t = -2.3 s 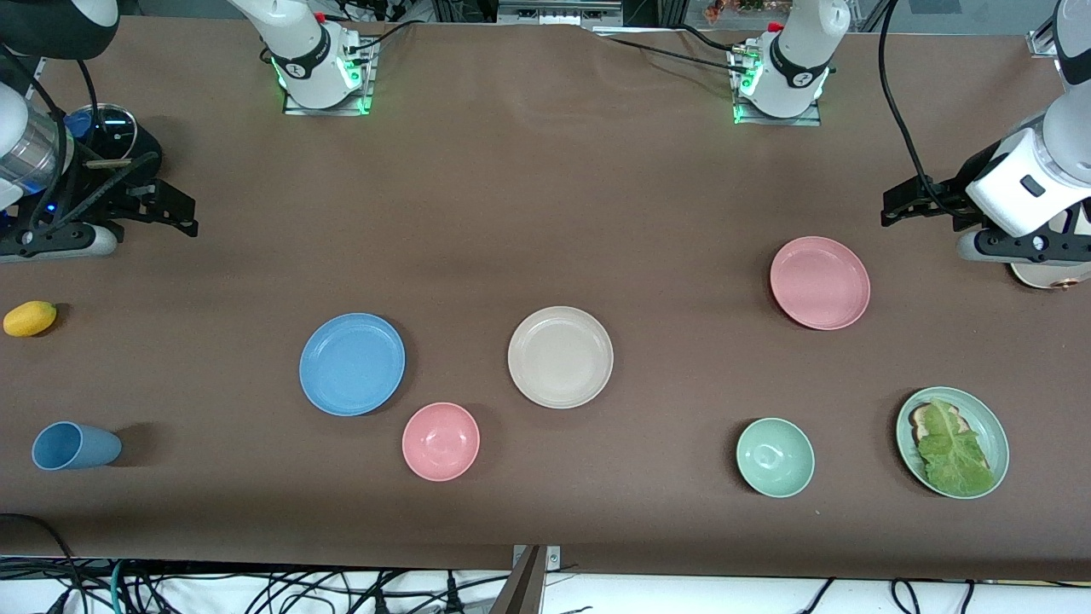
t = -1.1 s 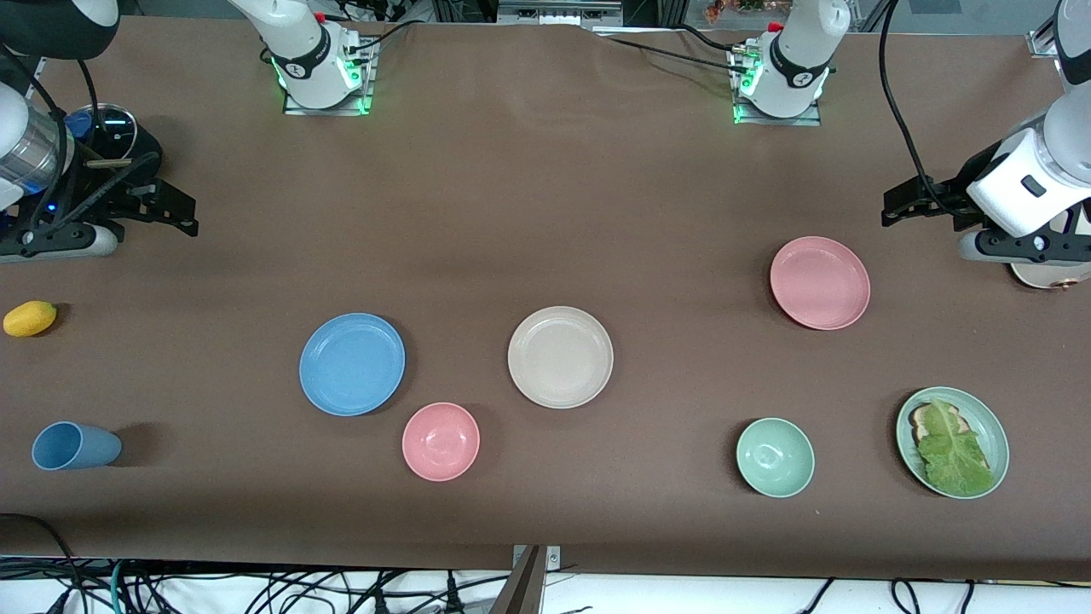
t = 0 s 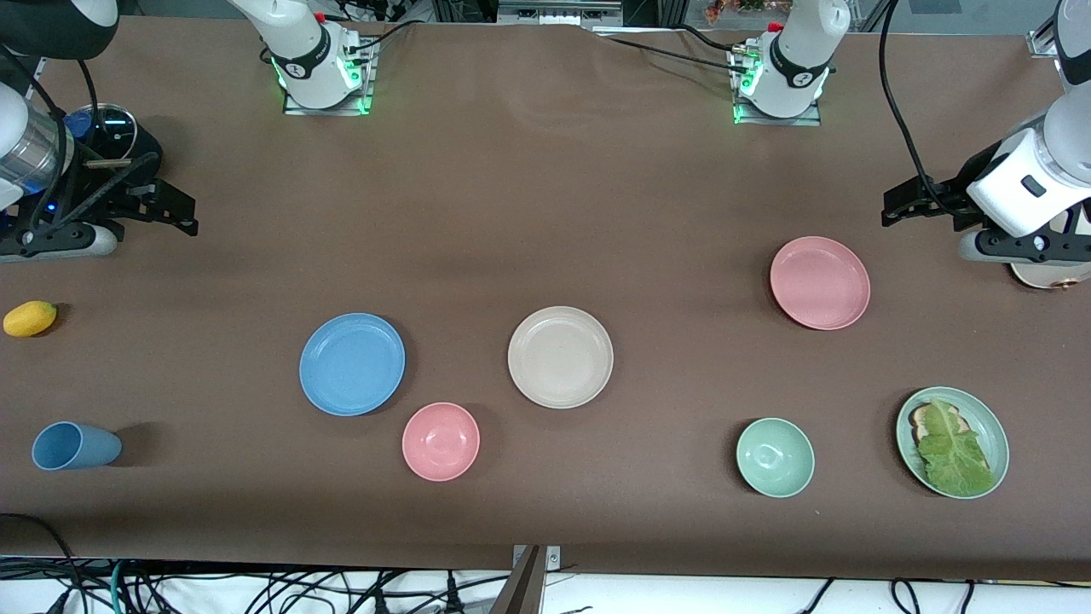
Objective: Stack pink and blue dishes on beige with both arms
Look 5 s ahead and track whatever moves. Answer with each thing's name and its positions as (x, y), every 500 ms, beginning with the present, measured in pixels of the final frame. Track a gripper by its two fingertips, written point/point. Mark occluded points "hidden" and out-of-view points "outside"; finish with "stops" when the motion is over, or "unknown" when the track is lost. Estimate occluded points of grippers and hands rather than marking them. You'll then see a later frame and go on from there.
pink plate: (820, 283) (820, 283) (820, 283) (820, 283) (820, 283) (820, 283) (820, 283) (820, 283) (820, 283) (805, 286) (770, 293)
robot's left gripper: (886, 219)/(952, 223) (883, 221)/(949, 225) (866, 254)/(926, 257) (832, 300)/(884, 301) (859, 301)/(906, 309) (863, 298)/(900, 311) (860, 292)/(896, 308) (848, 281)/(880, 292) (845, 280)/(873, 289) (858, 286)/(862, 288) (859, 290)/(861, 291)
robot's right gripper: (125, 235)/(192, 230) (125, 235)/(192, 230) (125, 235)/(192, 230) (124, 235)/(192, 230) (124, 235)/(191, 230) (124, 235)/(191, 230) (122, 235)/(189, 231) (125, 245)/(191, 241) (154, 276)/(215, 272) (193, 321)/(248, 317) (243, 354)/(294, 348)

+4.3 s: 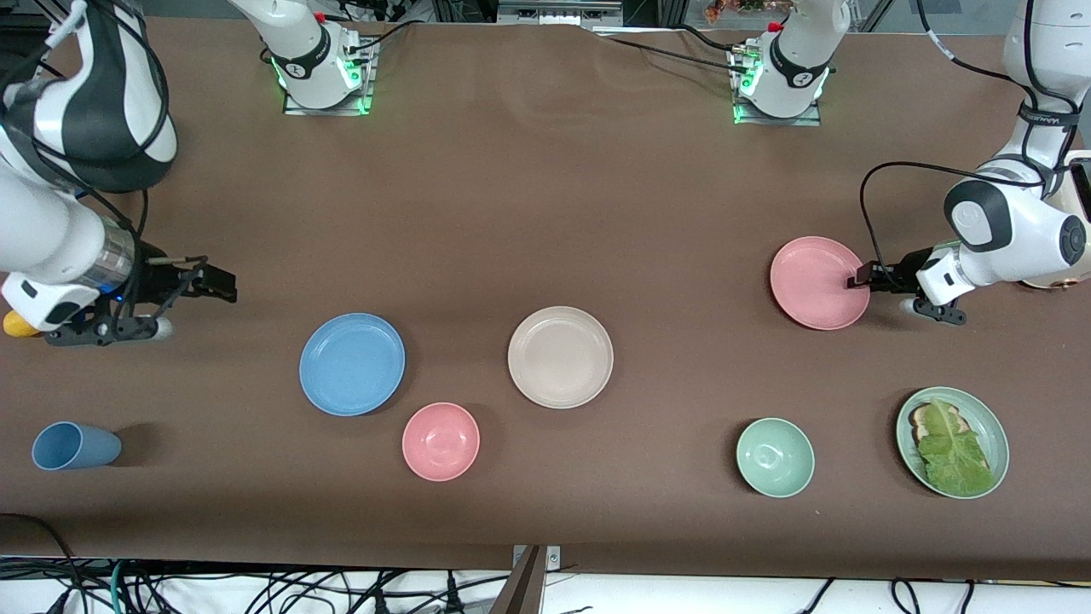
pink plate: (820, 283) (785, 290) (750, 297) (665, 314) (593, 333) (564, 344) stops
blue plate: (353, 363) (353, 363) (353, 363) (353, 363) (353, 363) (352, 366) (351, 372) (350, 379) (372, 369) (394, 360) (465, 349)
robot's left gripper: (849, 283)/(864, 288) (864, 289)/(866, 290) (811, 300)/(813, 300) (706, 313)/(708, 313) (636, 327)/(638, 327) (608, 335)/(610, 335) (608, 340)/(614, 339) (598, 346)/(633, 341) (650, 328)/(696, 326) (747, 329)/(795, 334) (821, 319)/(873, 324)
robot's right gripper: (174, 302)/(232, 298) (229, 344)/(281, 338) (248, 360)/(298, 354) (268, 375)/(315, 370) (285, 377)/(327, 372) (301, 373)/(320, 371) (305, 374)/(308, 374) (296, 382)/(299, 382) (284, 378)/(286, 378) (321, 365)/(323, 365) (423, 344)/(425, 344)

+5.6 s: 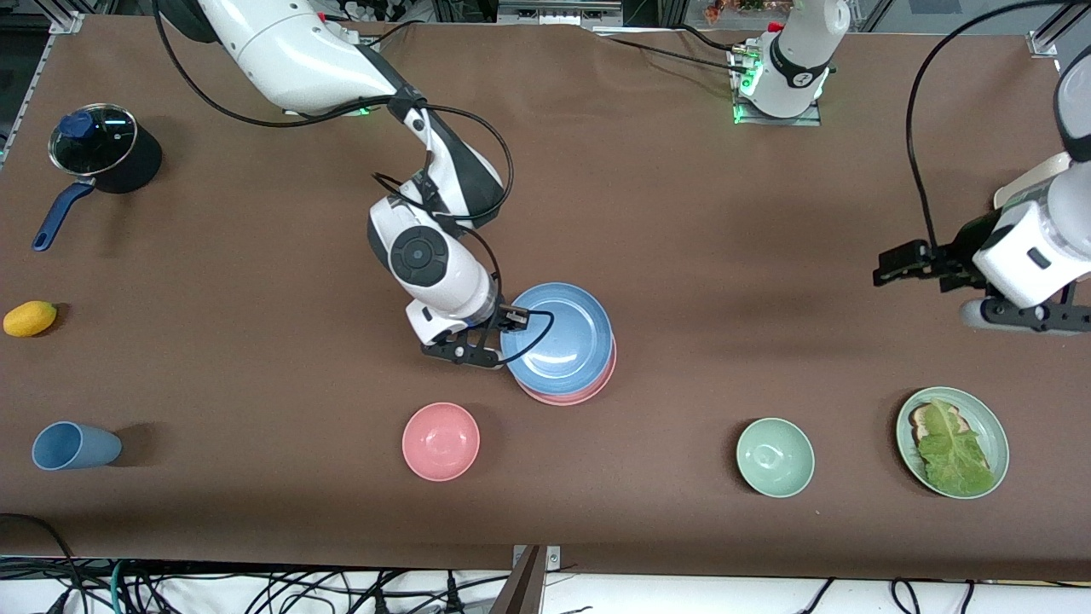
robot's left gripper: (877, 278)/(938, 284) (897, 239)/(964, 245) (925, 201)/(994, 204) (916, 202)/(983, 207) (904, 207)/(969, 213) (897, 211)/(962, 218) (893, 228)/(956, 234) stops
robot's right gripper: (503, 326)/(505, 327) (514, 327)/(516, 327) (511, 334)/(517, 335) (482, 347)/(513, 353) (385, 363)/(436, 370) (262, 320)/(321, 321) (177, 249)/(240, 248) (164, 229)/(228, 228) (143, 230)/(209, 230) stops

